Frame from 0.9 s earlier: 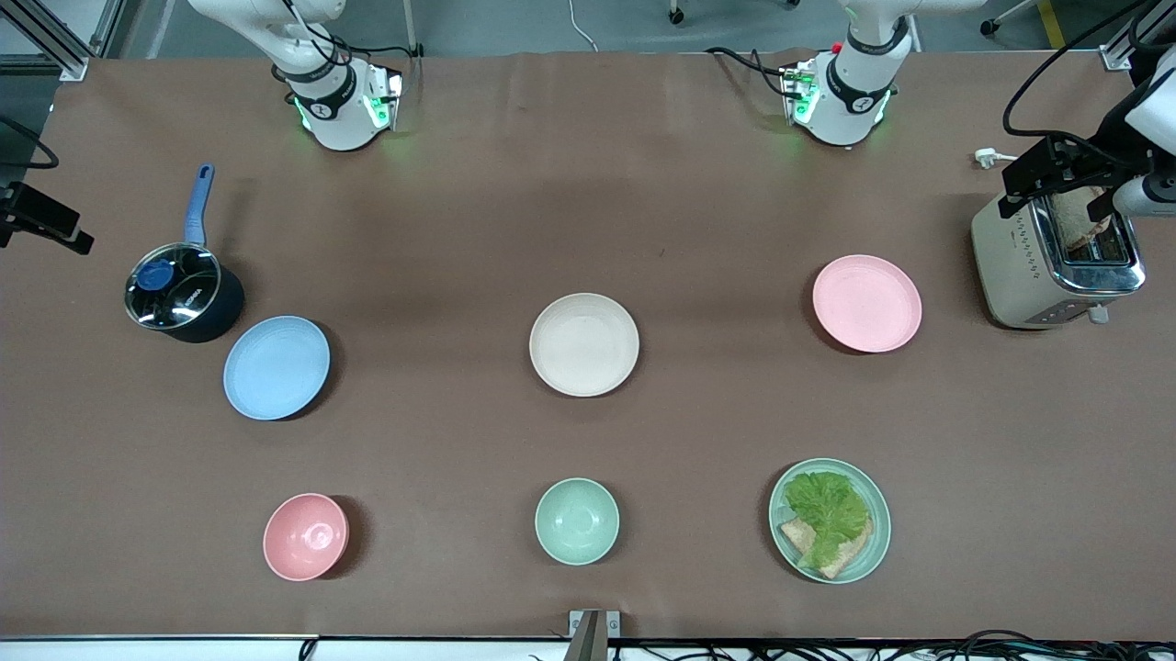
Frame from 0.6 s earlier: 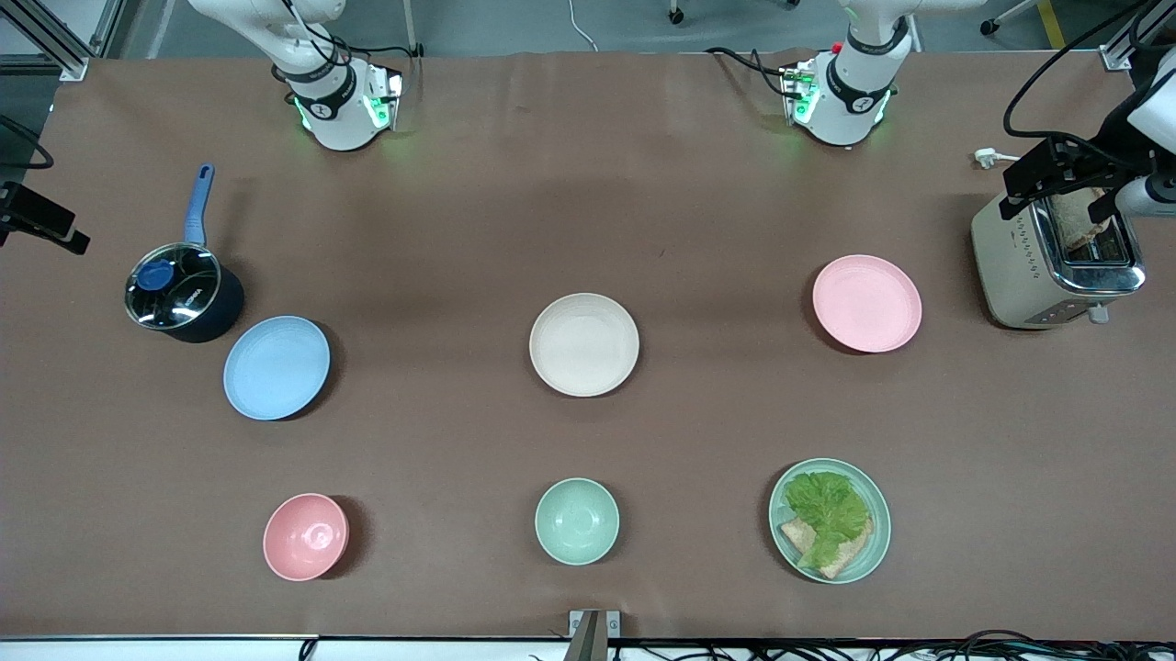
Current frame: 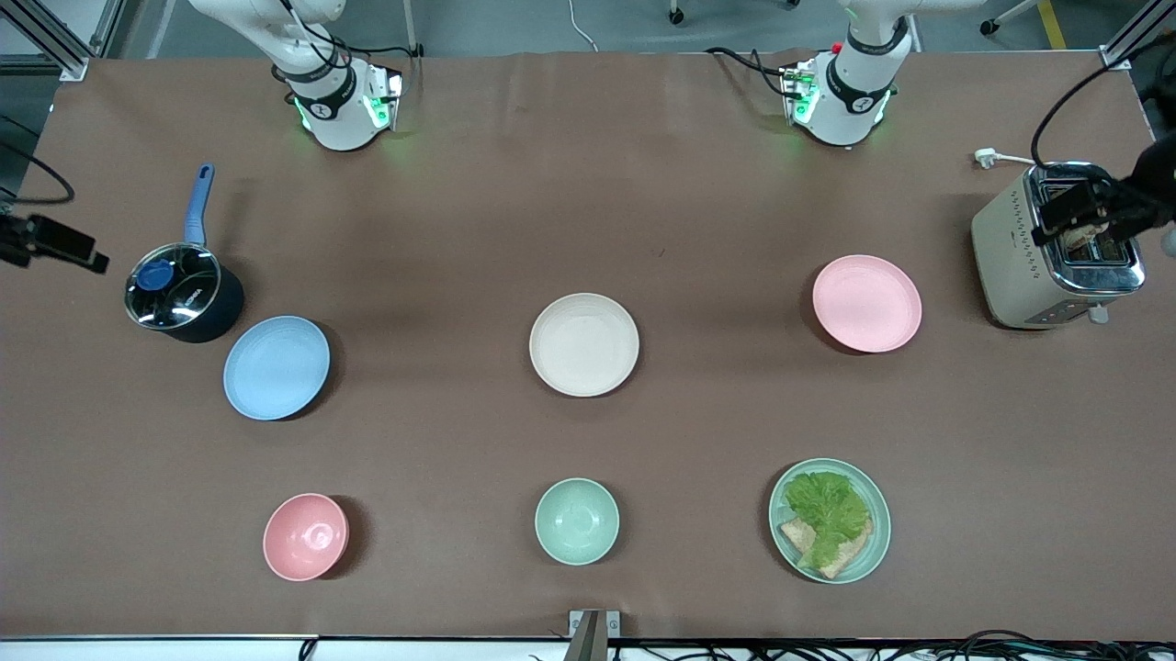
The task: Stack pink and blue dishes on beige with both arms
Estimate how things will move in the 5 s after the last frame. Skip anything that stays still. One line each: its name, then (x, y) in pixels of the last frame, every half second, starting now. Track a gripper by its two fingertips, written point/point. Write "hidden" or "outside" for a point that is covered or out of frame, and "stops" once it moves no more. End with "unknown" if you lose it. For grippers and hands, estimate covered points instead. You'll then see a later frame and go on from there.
pink plate: (867, 303) (867, 303) (867, 303) (867, 304) (867, 305) (844, 309) (746, 316) (649, 323) (588, 330) (585, 338) (586, 342)
blue plate: (277, 367) (277, 367) (277, 367) (277, 367) (275, 369) (276, 370) (299, 356) (321, 341) (390, 330) (482, 331) (543, 337)
robot's left gripper: (1037, 241)/(1109, 237) (956, 302)/(1013, 301) (920, 314)/(966, 315) (898, 309)/(929, 311) (907, 312)/(912, 313) (914, 308)/(917, 309) (778, 320)/(781, 320) (662, 329)/(665, 329) (628, 322)/(632, 321) (623, 343)/(647, 341) (711, 340)/(763, 339)
robot's right gripper: (34, 262)/(103, 268) (103, 361)/(159, 356) (171, 393)/(214, 389) (216, 376)/(246, 375) (236, 372)/(244, 372) (211, 367)/(214, 367) (157, 350)/(159, 351) (193, 335)/(196, 336) (336, 311)/(339, 312) (426, 315)/(428, 316) (494, 326)/(497, 327)

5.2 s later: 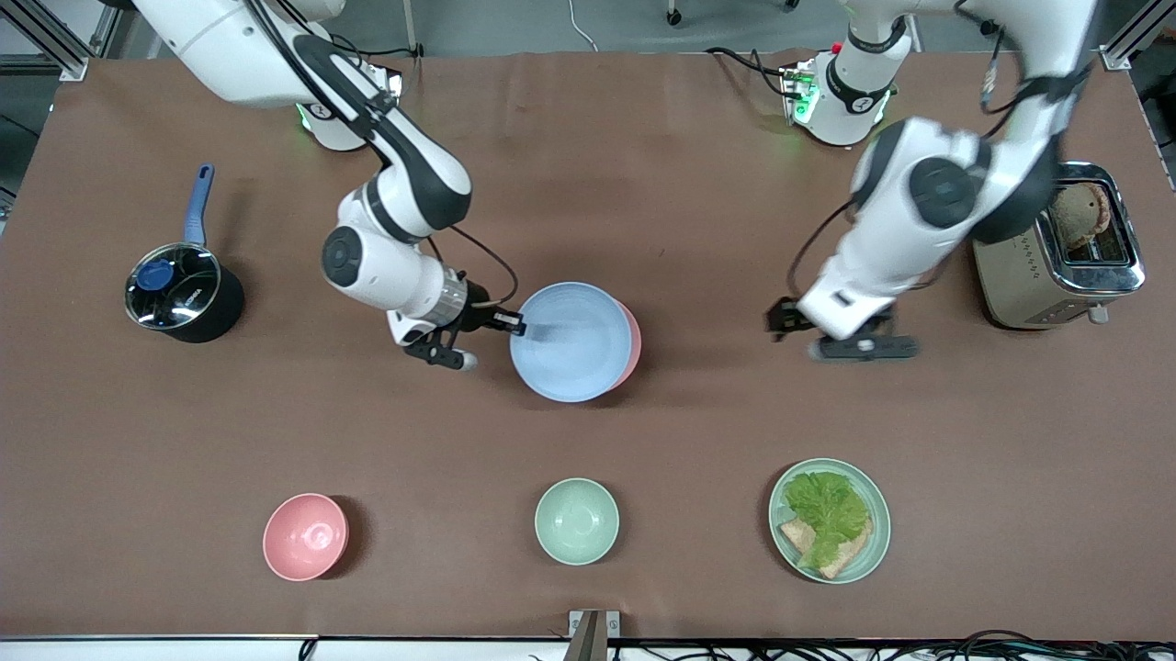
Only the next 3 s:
robot's left gripper: (782, 336)/(840, 335) (972, 272)/(1047, 274) (1053, 192)/(1144, 192) (1047, 194)/(1136, 195) stops
robot's right gripper: (521, 328)/(523, 329) (535, 317)/(540, 318) (522, 312)/(546, 317) (356, 290)/(410, 301) (85, 274)/(150, 288) (15, 240)/(86, 253) (22, 244)/(95, 254)

